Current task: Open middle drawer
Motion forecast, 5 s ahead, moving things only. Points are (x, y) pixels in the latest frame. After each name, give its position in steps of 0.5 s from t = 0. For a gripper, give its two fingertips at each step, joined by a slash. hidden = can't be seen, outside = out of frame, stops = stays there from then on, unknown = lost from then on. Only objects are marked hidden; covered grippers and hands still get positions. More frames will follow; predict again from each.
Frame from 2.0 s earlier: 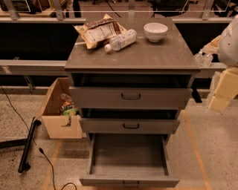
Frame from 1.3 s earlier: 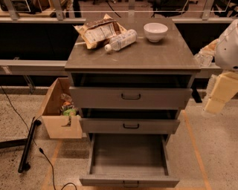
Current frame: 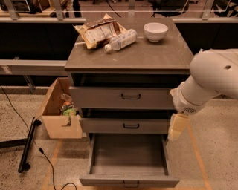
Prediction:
robot gripper with yellow fingers: (170, 92)/(171, 139) (168, 104)/(168, 147) (165, 109)/(166, 152) (166, 112)/(167, 153) (166, 114)/(168, 154) (166, 115)/(168, 154) (166, 117)/(169, 155) (164, 116)/(167, 152) (163, 115)/(166, 149) (161, 115)/(164, 146) (160, 117)/(162, 144)

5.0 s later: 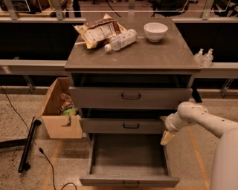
gray drawer with black handle: (130, 120) (130, 123) (130, 131) (130, 136) (131, 138) (131, 138) (131, 138) (131, 138) (131, 138) (131, 140) (131, 141)
robot gripper with yellow fingers: (160, 117)/(162, 144) (162, 121)/(164, 138) (169, 136)/(170, 141) (173, 137)/(174, 141) (173, 137)/(174, 141) (168, 136)/(168, 139) (162, 136)/(163, 139) (158, 140)/(160, 143) (155, 143)/(157, 147) (156, 147)/(157, 151) (157, 151)/(158, 155)

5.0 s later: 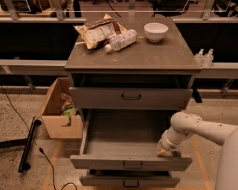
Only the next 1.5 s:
robot gripper with yellow fingers: (157, 151)/(158, 155) (159, 157)/(160, 161) (164, 153)/(165, 156) (168, 148)/(170, 151)

